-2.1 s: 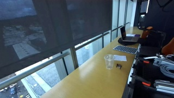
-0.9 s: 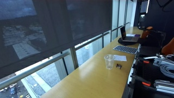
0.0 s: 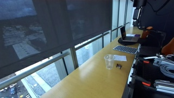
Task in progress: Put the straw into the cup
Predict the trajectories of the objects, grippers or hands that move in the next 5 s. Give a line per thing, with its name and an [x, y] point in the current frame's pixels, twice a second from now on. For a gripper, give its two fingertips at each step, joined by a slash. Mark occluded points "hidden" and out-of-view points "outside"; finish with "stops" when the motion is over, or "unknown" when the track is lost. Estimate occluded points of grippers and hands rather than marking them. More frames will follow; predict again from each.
gripper: [136, 23]/[134, 25] [127, 29]/[125, 31] [124, 32]/[123, 35] stops

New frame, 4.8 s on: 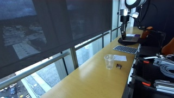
gripper: [124, 32]/[123, 35] [124, 32]/[123, 35] [122, 36]/[121, 38] [120, 41]/[119, 43] [118, 44]/[117, 47] [117, 49]/[116, 51] [115, 53]/[114, 55] [113, 56]/[112, 59] [111, 57]/[110, 60] [110, 59]/[110, 60] [110, 59]/[110, 59]

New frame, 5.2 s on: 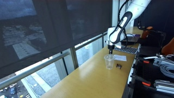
clear plastic straw: [114, 56] [113, 52] [119, 41] [122, 39] [124, 39] [126, 38] [126, 39] [126, 39] [127, 37] [126, 36] [123, 36]
gripper: [111, 58]/[111, 58] [109, 52]/[109, 52] [114, 42]/[114, 42] [119, 40]/[119, 40] [121, 41]/[121, 41] [121, 42]/[121, 42] [121, 42]/[121, 42] [121, 42]/[121, 42] [122, 41]/[122, 41] [122, 40]/[122, 40] [119, 40]/[119, 40]

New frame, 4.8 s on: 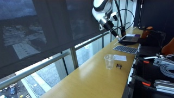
clear plastic straw: [125, 36] [121, 36] [120, 35] [118, 37] [117, 41] [116, 45] [115, 46] [116, 48] [117, 48] [116, 49] [116, 50]
gripper: [120, 40]/[120, 40] [117, 40]/[117, 40] [116, 39]/[116, 39] [114, 41]/[114, 41] [113, 45]/[113, 45] [112, 49]/[112, 49] [112, 50]/[112, 50] [113, 52]/[113, 52] [114, 52]/[114, 52] [113, 53]/[113, 53] [112, 54]/[112, 54]

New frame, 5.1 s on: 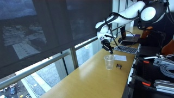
clear plastic straw: [116, 50] [115, 51] [115, 52] [116, 53] stops
gripper: [112, 54]/[112, 54] [113, 55]/[112, 55] [112, 55]/[112, 55] [113, 54]/[109, 54] [111, 49]/[104, 47] [109, 45]/[104, 42] [108, 41]/[105, 40] [103, 42]/[104, 43] [103, 42]/[103, 44] [105, 44]/[106, 45] [112, 44]/[117, 44]

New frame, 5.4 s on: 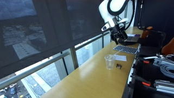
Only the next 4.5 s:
clear plastic straw: [116, 54] [116, 54] [116, 54] [116, 54] [116, 54] [115, 54] [112, 56] [110, 58] stops
gripper: [118, 44]/[126, 44] [117, 48]/[126, 48] [116, 49]/[125, 50] [116, 46]/[126, 46] [117, 46]/[126, 47] [116, 48]/[125, 49] [112, 47]/[120, 48] [105, 44]/[112, 46] stops

